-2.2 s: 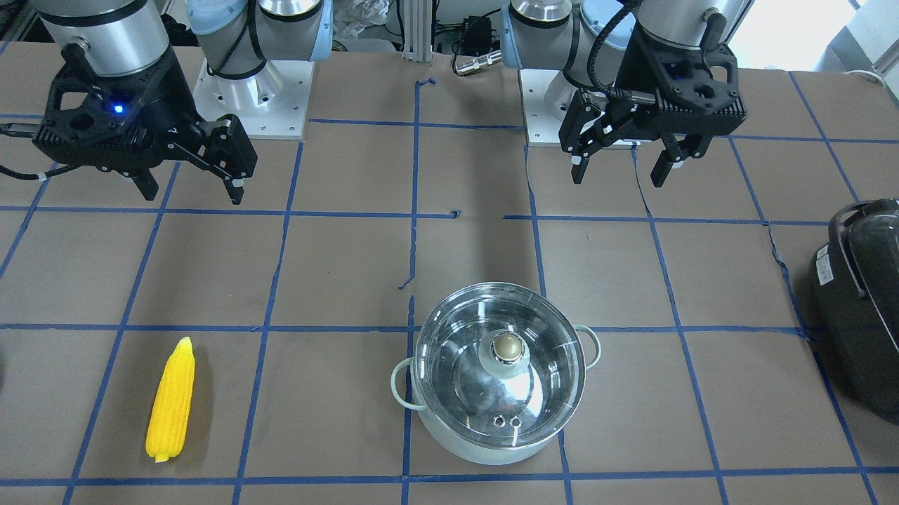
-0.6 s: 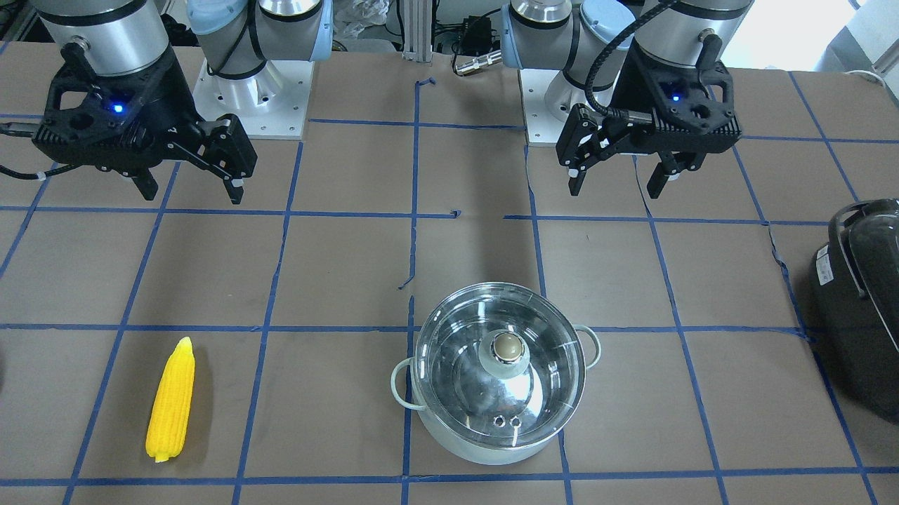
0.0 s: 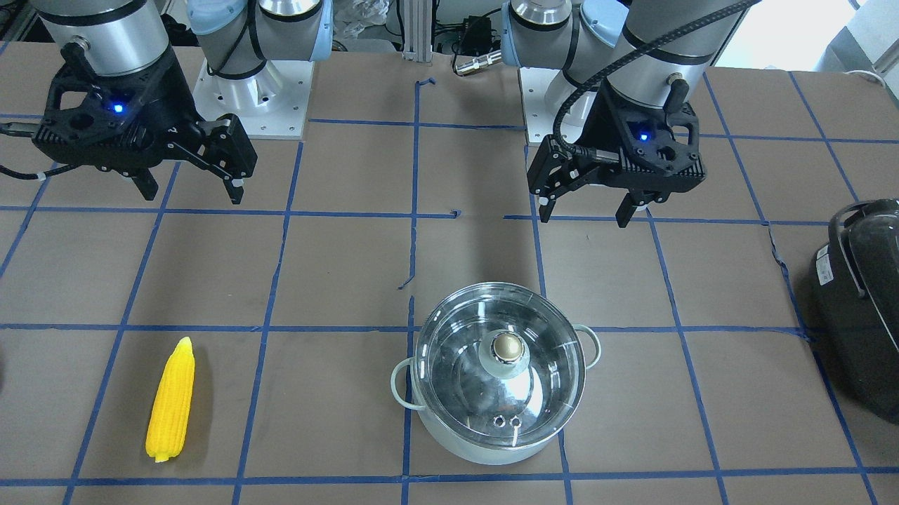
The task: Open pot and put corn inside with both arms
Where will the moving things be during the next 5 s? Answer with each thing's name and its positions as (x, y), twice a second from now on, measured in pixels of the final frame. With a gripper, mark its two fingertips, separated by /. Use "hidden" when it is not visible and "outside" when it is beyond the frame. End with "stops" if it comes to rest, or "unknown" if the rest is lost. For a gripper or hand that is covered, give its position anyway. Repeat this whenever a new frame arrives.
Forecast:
glass pot lid: (500, 361) (500, 361) (500, 361) (500, 361) (500, 361) (500, 361) (502, 363) (505, 365) (573, 361) (671, 354) (720, 349)
robot's left gripper: (618, 222)/(547, 218) (610, 253)/(538, 253) (553, 318)/(485, 323) (533, 345)/(469, 350) (530, 351)/(468, 355) (521, 354)/(478, 356) (519, 355)/(484, 357) (523, 354)/(488, 355) (588, 355)/(552, 357) (712, 356)/(677, 356) (755, 343)/(725, 342)

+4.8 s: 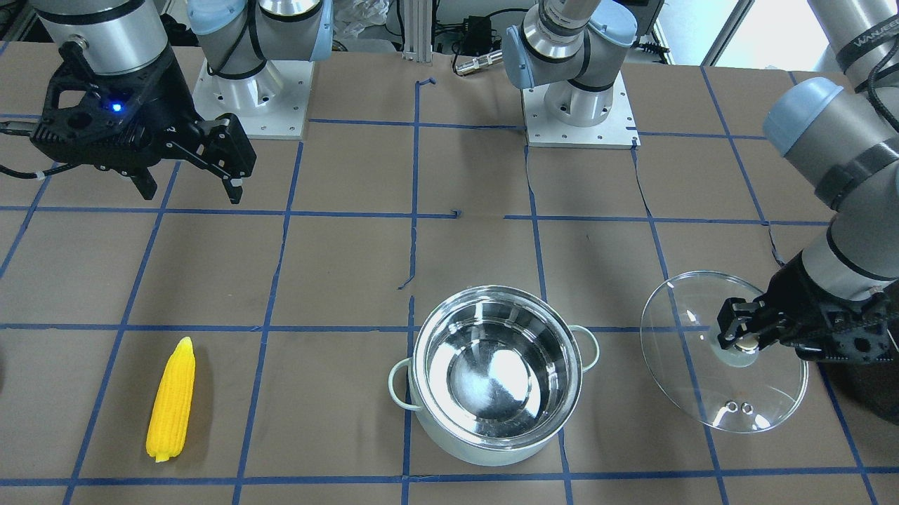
glass pot lid: (725, 351) (715, 348) (705, 345) (701, 346) stops
yellow corn cob: (171, 401) (171, 401) (171, 401) (171, 401) (171, 401) (171, 401) (171, 401) (173, 402) (181, 406) (315, 380) (437, 356)
robot's left gripper: (752, 346)/(720, 346) (745, 339)/(717, 339) (728, 340)/(702, 339) (721, 337)/(696, 337) (727, 335)/(696, 336) (747, 325)/(698, 327) (748, 260)/(686, 264) (702, 196)/(629, 197) (682, 192)/(610, 190) (674, 193)/(603, 190) (671, 191)/(600, 187)
robot's right gripper: (235, 198)/(156, 194) (234, 198)/(155, 194) (222, 205)/(143, 201) (169, 246)/(90, 242) (142, 341)/(70, 340) (174, 399)/(109, 403) (198, 400)/(144, 404) (187, 404)/(160, 406) (198, 408)/(174, 409) (326, 384)/(303, 384) (463, 346)/(441, 349)

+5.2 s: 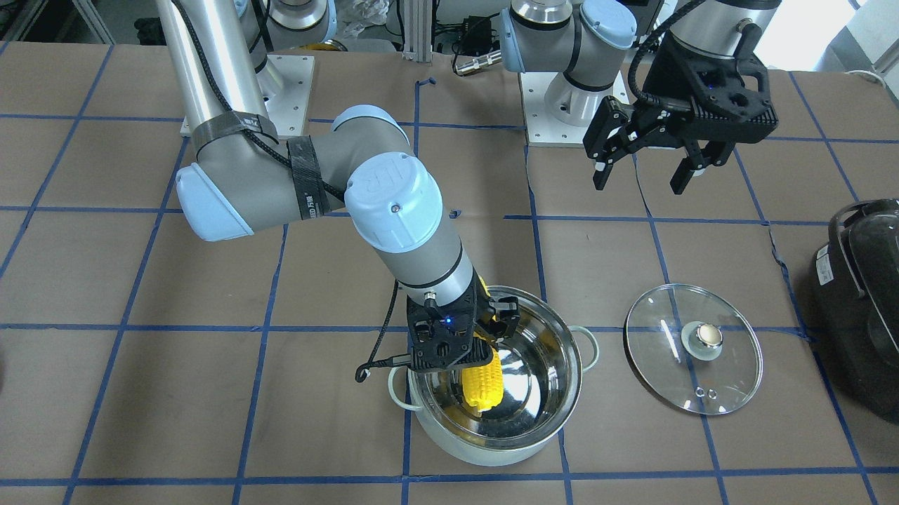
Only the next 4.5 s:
yellow corn cob: (480, 348) (487, 360) (494, 372) (498, 379) stops
robot's right gripper: (492, 343)/(469, 347) (509, 356)/(487, 360) (510, 362)/(481, 367) (501, 344)/(440, 351) (395, 305)/(325, 305) (253, 242)/(172, 243) (237, 206)/(157, 213) (231, 205)/(148, 210) (234, 207)/(151, 209) (237, 210)/(155, 210)

